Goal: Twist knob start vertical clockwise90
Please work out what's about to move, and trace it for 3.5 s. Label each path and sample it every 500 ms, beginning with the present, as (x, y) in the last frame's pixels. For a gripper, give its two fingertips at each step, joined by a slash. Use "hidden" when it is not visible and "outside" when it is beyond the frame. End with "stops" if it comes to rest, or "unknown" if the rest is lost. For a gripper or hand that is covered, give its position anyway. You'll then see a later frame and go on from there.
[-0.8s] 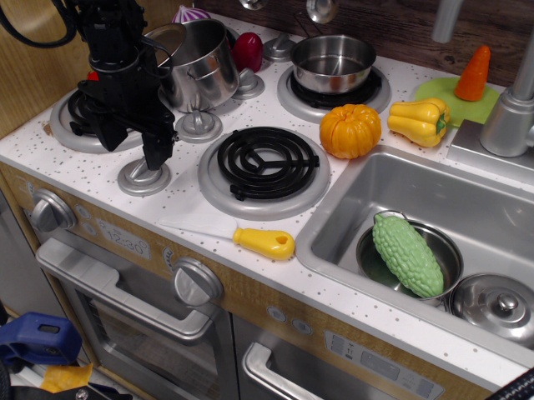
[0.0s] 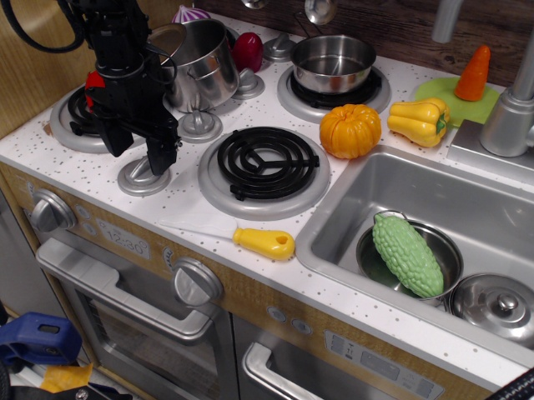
black robot gripper: (116, 155)/(159, 174) (126, 161)/(152, 173) (133, 164)/(149, 173) (138, 166)/(148, 174) (140, 166)/(148, 175) (143, 166)/(146, 176) (147, 167)/(142, 177) (150, 169)/(141, 175)

